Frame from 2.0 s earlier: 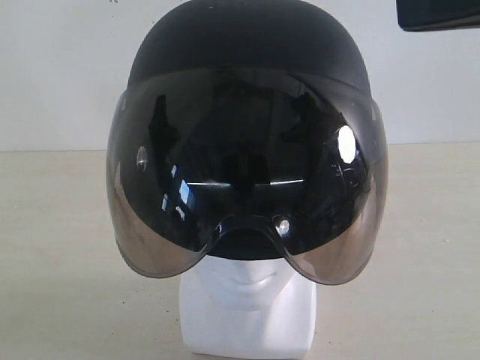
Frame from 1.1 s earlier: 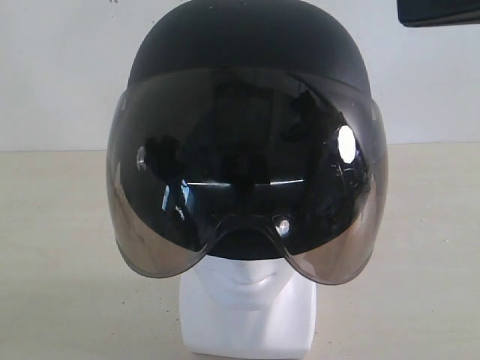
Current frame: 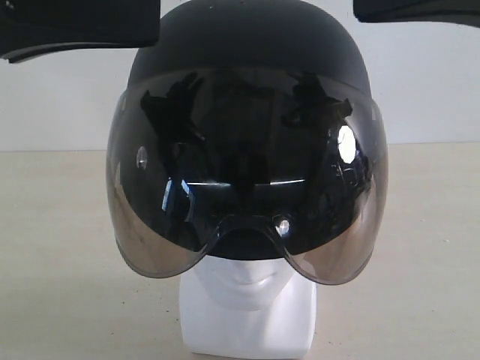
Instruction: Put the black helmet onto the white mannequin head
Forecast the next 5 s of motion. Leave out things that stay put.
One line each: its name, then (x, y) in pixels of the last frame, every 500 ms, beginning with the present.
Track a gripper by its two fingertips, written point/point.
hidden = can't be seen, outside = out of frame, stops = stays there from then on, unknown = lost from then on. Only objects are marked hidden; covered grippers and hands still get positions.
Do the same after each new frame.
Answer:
black helmet with tinted visor: (247, 144) (243, 152) (246, 156) (254, 157) (257, 158) (247, 160) (255, 160) (258, 159) (259, 156) (256, 155) (247, 157)
left gripper: (159, 21)/(157, 27) (153, 65)/(151, 70) (149, 107)/(147, 111) (146, 147)/(144, 151) (145, 173)/(143, 177) (146, 127)/(144, 131) (154, 123)/(152, 127) (148, 146)/(146, 150) (144, 169)/(142, 174) (127, 184)/(125, 188) (71, 128)/(69, 132)
right gripper: (354, 2)/(356, 9) (318, 71)/(321, 78) (305, 112)/(308, 119) (306, 135)/(309, 142) (308, 151)/(311, 158) (316, 166)/(319, 173) (317, 170)/(320, 177) (314, 170)/(318, 176) (313, 173)/(317, 179) (328, 165)/(332, 171) (396, 118)/(398, 123)

